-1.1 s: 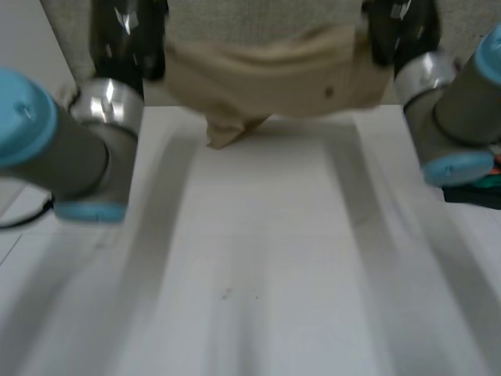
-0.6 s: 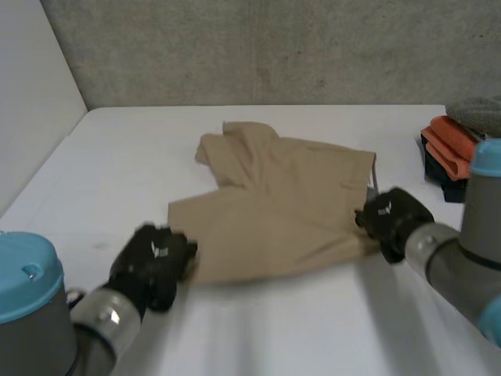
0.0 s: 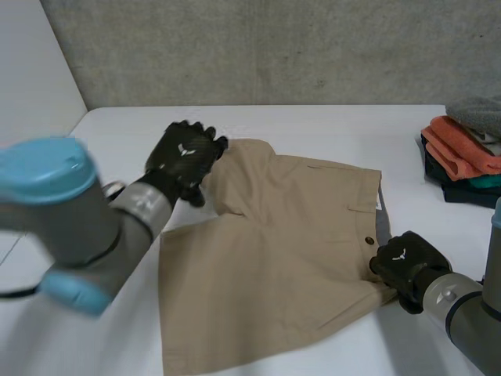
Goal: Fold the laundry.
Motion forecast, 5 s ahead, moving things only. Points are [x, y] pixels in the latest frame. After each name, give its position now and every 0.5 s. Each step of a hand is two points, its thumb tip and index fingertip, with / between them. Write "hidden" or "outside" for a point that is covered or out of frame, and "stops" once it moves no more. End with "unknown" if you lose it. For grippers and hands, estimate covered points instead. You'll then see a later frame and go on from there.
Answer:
tan shorts: [271, 251] [270, 251] [267, 251] [269, 248] [271, 247] [270, 244] [281, 249] [301, 217] [308, 204] [321, 216] [307, 222]
left robot hand: [199, 203]/[224, 142] [205, 188]/[214, 167] [173, 200]/[186, 155] [191, 339]/[217, 280] [222, 357]/[242, 318] [228, 345]/[241, 315] [212, 313]/[230, 279] [220, 182]/[231, 154] [229, 165]/[244, 114] [211, 178]/[229, 105] [235, 187]/[253, 115]
right robot hand: [389, 287]/[373, 267] [391, 283]/[373, 261] [391, 280]/[373, 254] [391, 256]/[385, 240] [389, 255]/[386, 240] [391, 257]/[387, 242] [405, 267]/[397, 248] [392, 198]/[382, 177] [382, 217]/[366, 164] [419, 207]/[407, 170] [388, 202]/[374, 156]

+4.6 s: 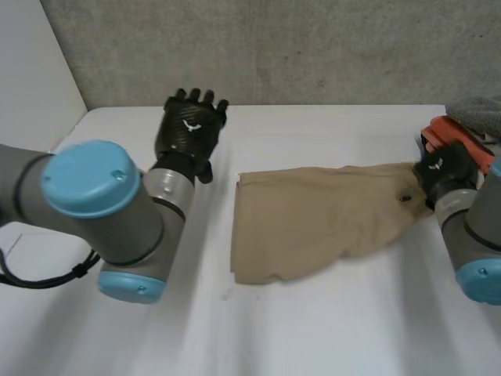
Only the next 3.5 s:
tan shorts: [324, 219] [303, 223] [287, 226] [287, 230] [287, 230] [282, 193] [408, 124] [484, 82]
left robot hand: [207, 179]/[224, 103] [242, 189]/[261, 118] [263, 213]/[278, 149] [248, 226]/[267, 157] [268, 226]/[319, 143] [269, 217]/[319, 134] [298, 186]/[356, 85] [315, 167]/[378, 56]
right robot hand: [428, 201]/[417, 171] [378, 203]/[364, 152] [334, 214]/[315, 152] [342, 219]/[312, 158] [315, 276]/[282, 211] [308, 201]/[293, 163] outside outside

